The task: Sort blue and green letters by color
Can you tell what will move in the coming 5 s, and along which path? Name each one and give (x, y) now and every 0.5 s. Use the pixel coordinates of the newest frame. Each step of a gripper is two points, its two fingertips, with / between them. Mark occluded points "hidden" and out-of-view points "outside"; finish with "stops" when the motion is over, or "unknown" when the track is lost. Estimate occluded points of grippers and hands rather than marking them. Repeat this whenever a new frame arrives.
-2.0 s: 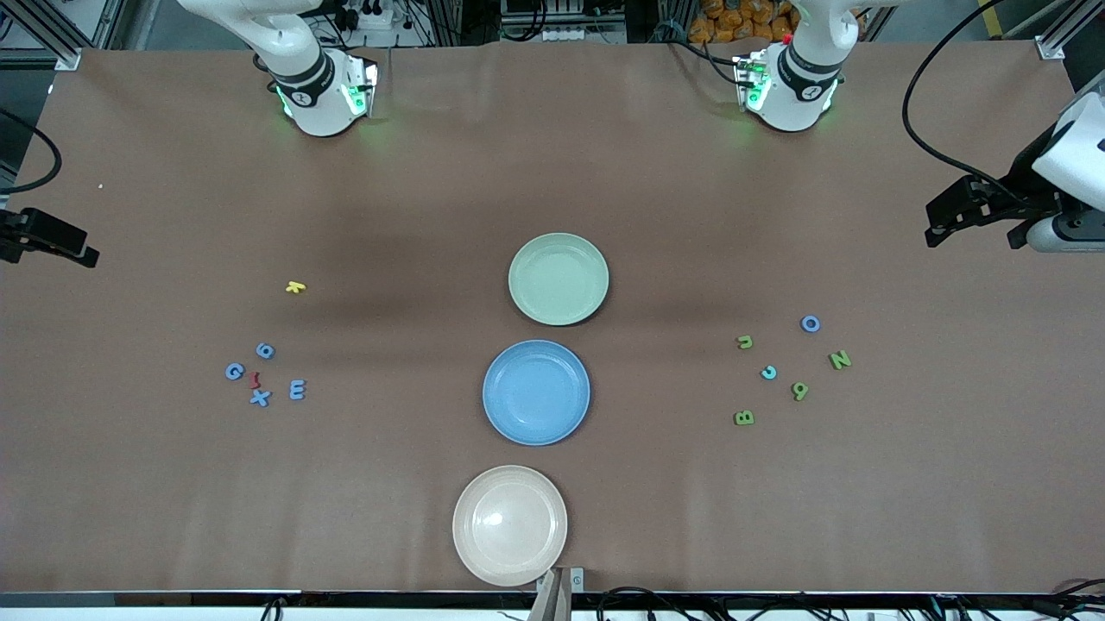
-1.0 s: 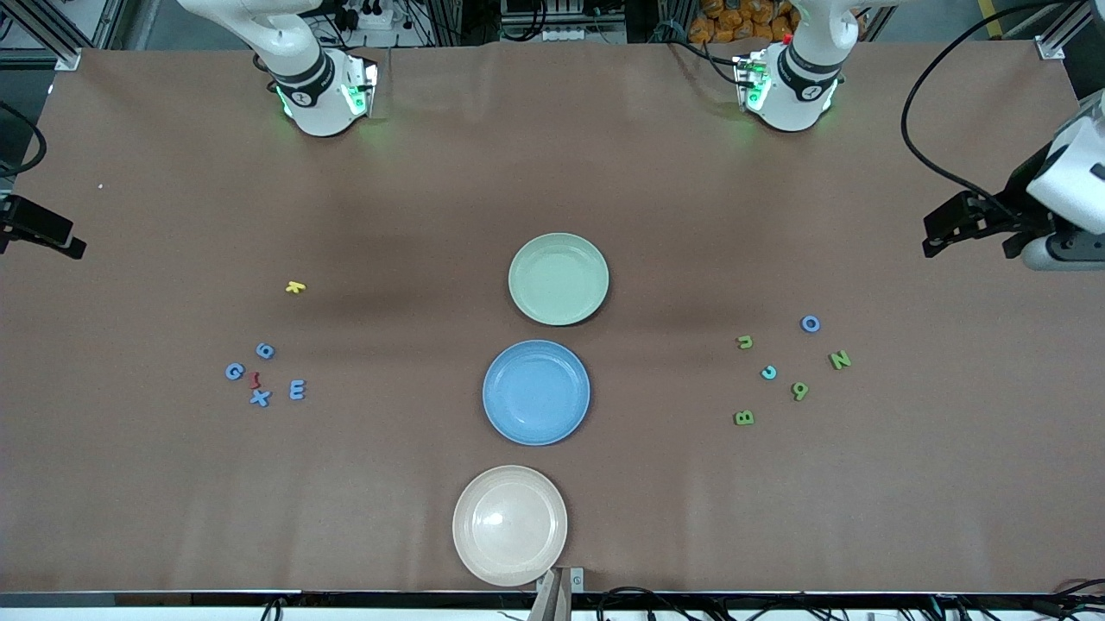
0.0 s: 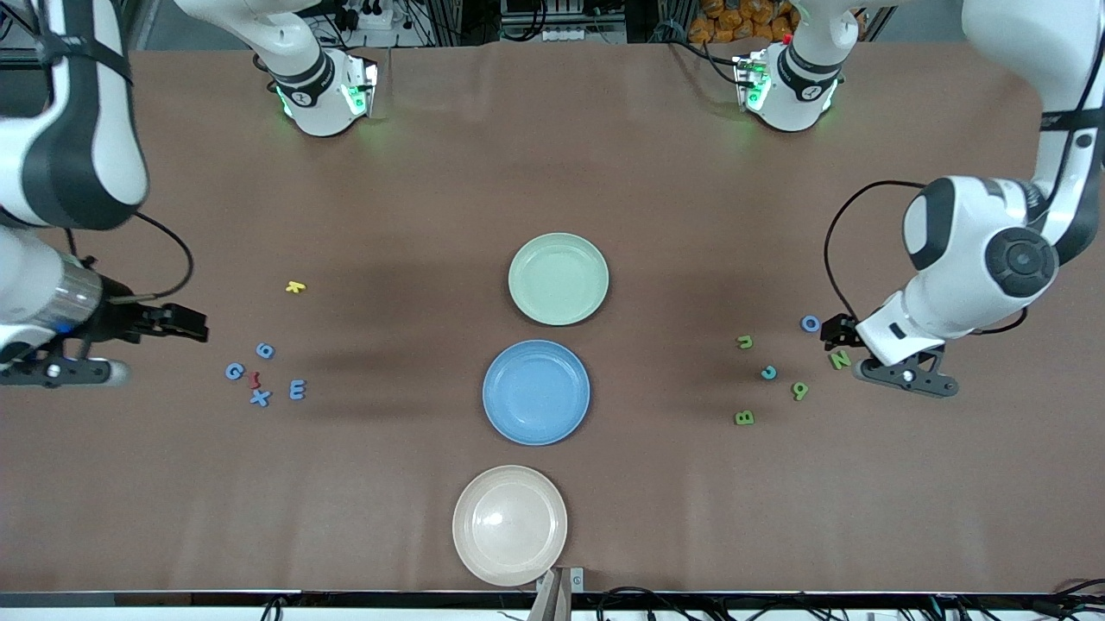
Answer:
blue letter E: (297, 390) (297, 390) (297, 390) (297, 390) (297, 390) (297, 390) (297, 390) (297, 390) (307, 390) (346, 390) (414, 383)
robot's left gripper: (829, 346)/(881, 358) (808, 357)/(852, 378) (802, 367)/(843, 389) (801, 380)/(836, 400) (796, 388)/(830, 406) (794, 389)/(828, 406) (793, 389)/(825, 404) (793, 389)/(824, 403) stops
robot's right gripper: (141, 336)/(202, 335) (205, 361)/(259, 359) (215, 353)/(264, 355) (242, 375)/(288, 375) (268, 382)/(312, 382) (272, 387)/(316, 387) (278, 387)/(317, 387) (287, 389)/(307, 389) (299, 390)/(312, 390) (319, 391)/(332, 391) (407, 384)/(419, 385)

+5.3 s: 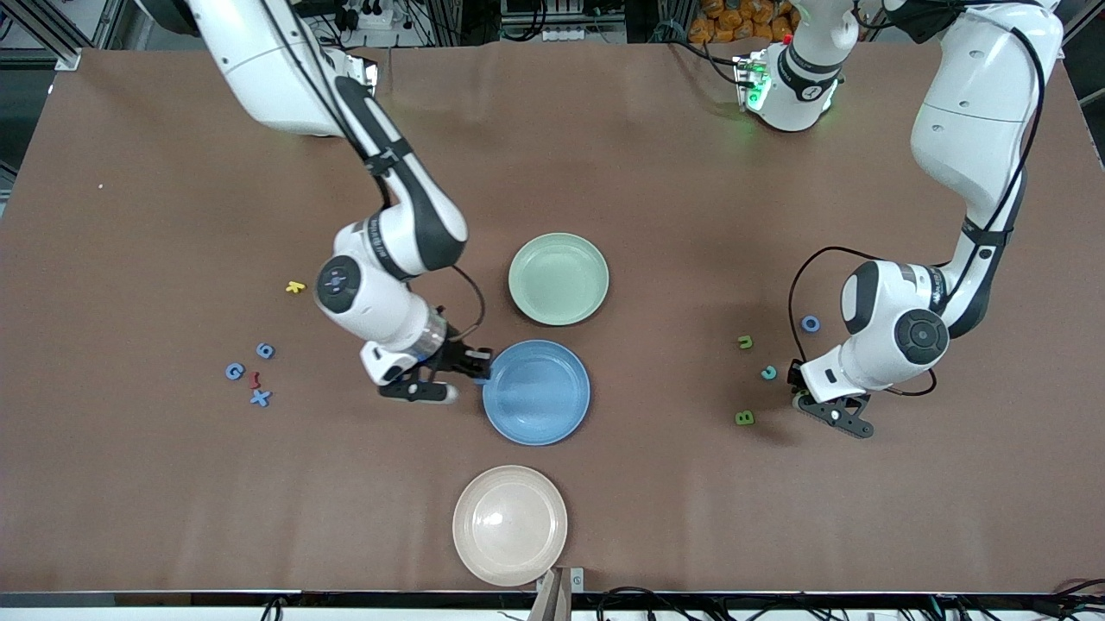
blue letter E: (478, 374) (509, 375) (509, 390) stops
green letter P: (799, 390) (799, 390) (799, 390) (796, 397) (748, 387) hidden hidden hidden (565, 276) stops
robot's left gripper: (795, 390)/(816, 400) (796, 391)/(815, 400) (798, 393)/(812, 400) (799, 399)/(814, 405) (751, 389)/(765, 393) (636, 336)/(651, 337) (570, 288)/(584, 286) (547, 281)/(573, 276) (615, 355)/(664, 361) (710, 391)/(755, 416) (733, 402)/(765, 441)
robot's right gripper: (477, 374)/(489, 374) (510, 377)/(523, 378) (509, 375)/(533, 375) (478, 380)/(512, 383) (346, 389)/(388, 399) (230, 370)/(276, 380) (212, 345)/(254, 357) (224, 336)/(261, 352) (243, 343)/(277, 359) (256, 349)/(273, 356) (262, 351)/(276, 357)

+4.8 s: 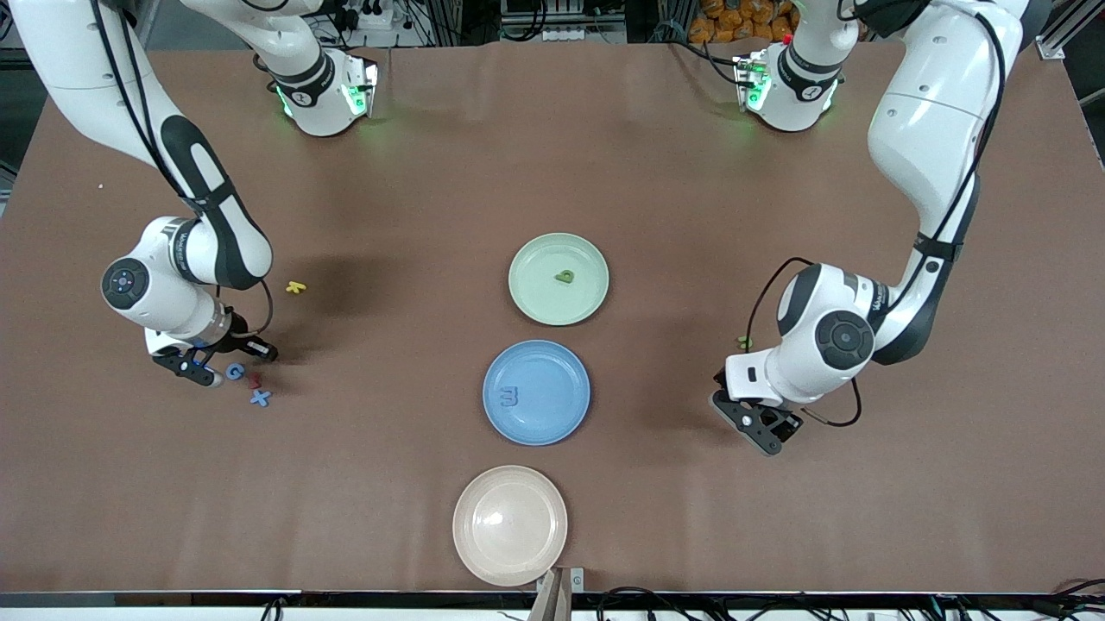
robot's left gripper: (723, 395)/(761, 429) (734, 402)/(760, 445) (742, 404)/(758, 444) (745, 410)/(755, 437) (743, 412)/(751, 434) (745, 417)/(750, 431) (708, 388)/(718, 399) (631, 326)/(644, 331) (562, 265)/(576, 265) (560, 263)/(577, 262) (573, 294)/(618, 289)
robot's right gripper: (259, 349)/(273, 356) (276, 360)/(291, 365) (338, 374)/(355, 376) (435, 381)/(453, 381) (497, 380)/(515, 378) (519, 368)/(552, 365) (477, 376)/(523, 367) (371, 402)/(416, 380) (275, 404)/(315, 372) (194, 395)/(231, 358) (208, 383)/(243, 348)

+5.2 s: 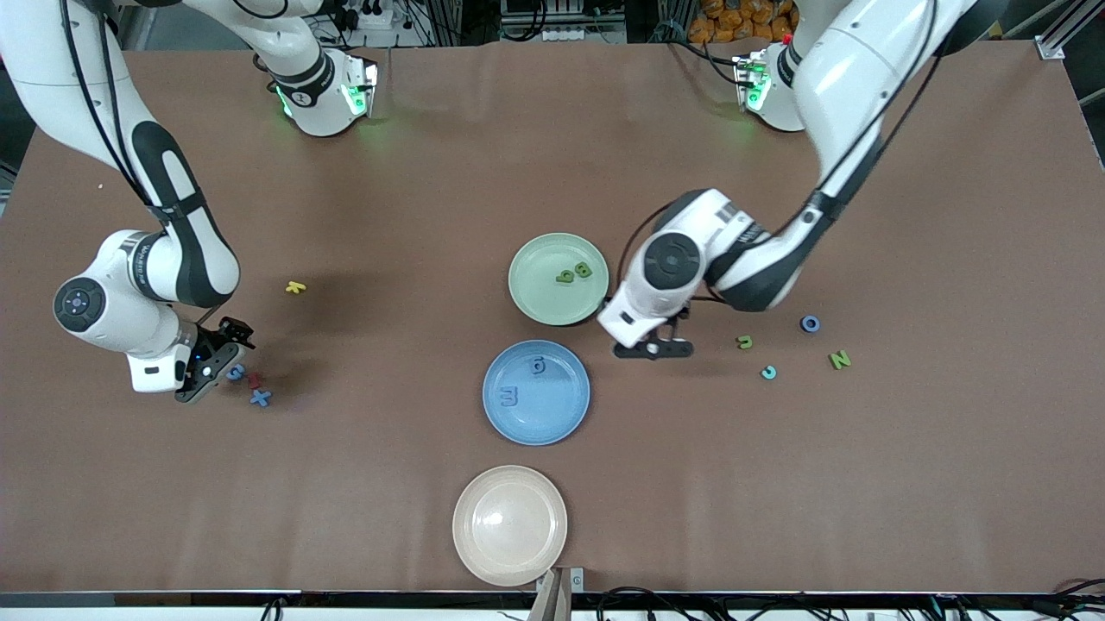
blue round letter G: (235, 371) (235, 371) (235, 371) (235, 371) (235, 371) hidden hidden hidden hidden hidden (527, 386)
small green letter u: (744, 342) hidden hidden hidden hidden hidden hidden hidden hidden hidden (580, 300)
robot's left gripper: (612, 316)/(659, 315) (684, 342)/(731, 337) (719, 351)/(760, 347) (726, 348)/(760, 344) (730, 344)/(759, 340) (736, 342)/(749, 341) (691, 335)/(704, 334) (598, 295)/(611, 294) (564, 289)/(580, 287) (577, 323)/(620, 314) (676, 379)/(721, 370)
robot's right gripper: (214, 380)/(249, 347) (212, 382)/(246, 348) (217, 385)/(249, 355) (227, 379)/(241, 366) (228, 374)/(242, 363) (259, 370)/(274, 360) (355, 379)/(371, 371) (438, 396)/(455, 389) (494, 394)/(510, 388) (506, 386)/(544, 374) (460, 399)/(504, 383)

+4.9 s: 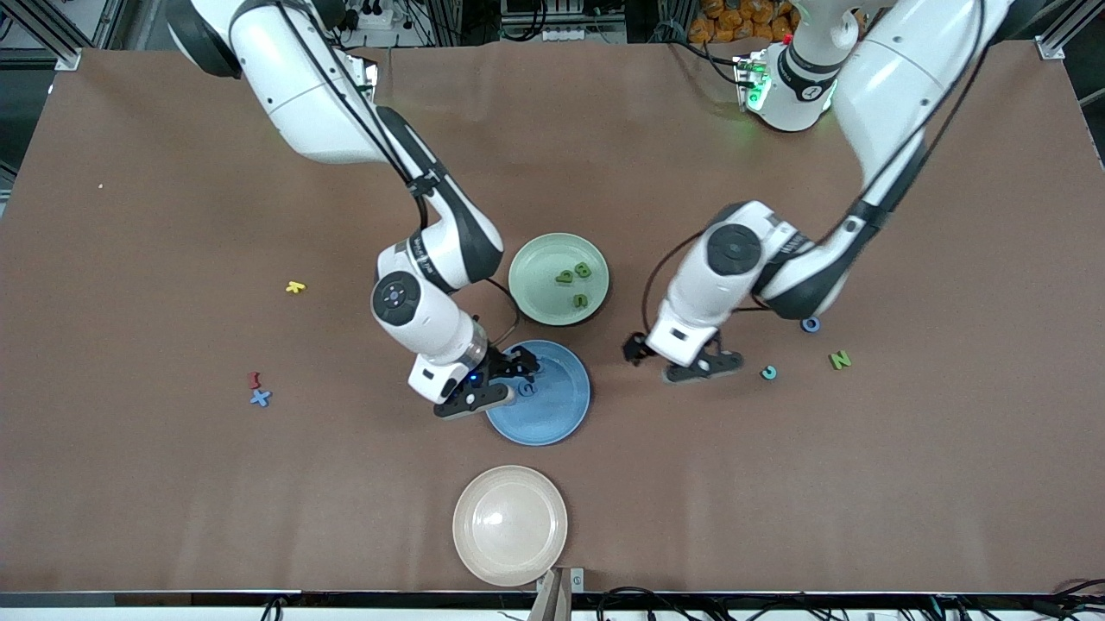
robot's left gripper: (639, 363)/(684, 354) (749, 393)/(795, 386) (820, 392)/(863, 380) (827, 369)/(863, 359) (827, 365)/(861, 355) (831, 363)/(858, 354) (829, 364)/(851, 357) (818, 364)/(833, 361) (730, 352)/(745, 349) (600, 304)/(616, 301) (559, 291)/(576, 288)
robot's right gripper: (485, 392)/(529, 379) (386, 425)/(427, 397) (279, 437)/(311, 395) (229, 424)/(252, 378) (218, 426)/(242, 382) (238, 423)/(262, 380) (244, 421)/(268, 380) (255, 410)/(266, 394) (258, 408)/(268, 395) (318, 405)/(332, 396) (397, 402)/(412, 396)

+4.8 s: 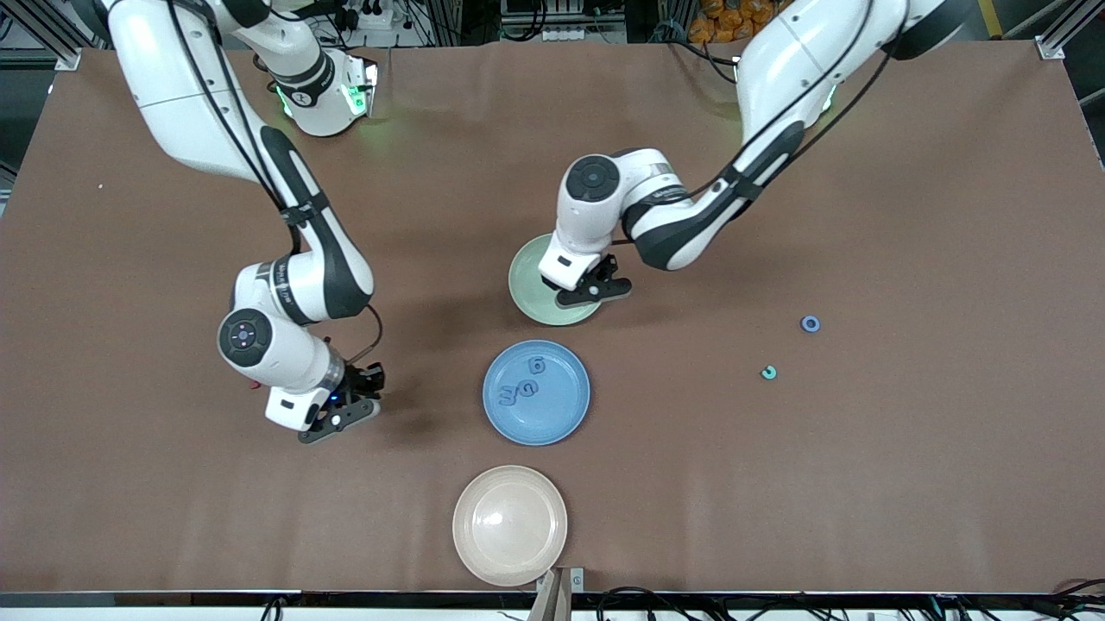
robot's left gripper: (568, 291)/(583, 288) (553, 303)/(585, 295) (585, 353)/(634, 343) (691, 391)/(747, 384) (780, 391)/(844, 381) (875, 353)/(943, 356) (914, 301)/(984, 300) (948, 296)/(1020, 292) (952, 275)/(1030, 271) (965, 260)/(1043, 254) (969, 250)/(1047, 245)
robot's right gripper: (359, 402)/(374, 395) (438, 407)/(453, 401) (485, 401)/(500, 397) (506, 389)/(531, 385) (481, 391)/(526, 386) (375, 404)/(421, 396) (256, 398)/(303, 391) (155, 378)/(206, 377) (68, 332)/(128, 331) (1, 276)/(73, 279) outside/(71, 244)

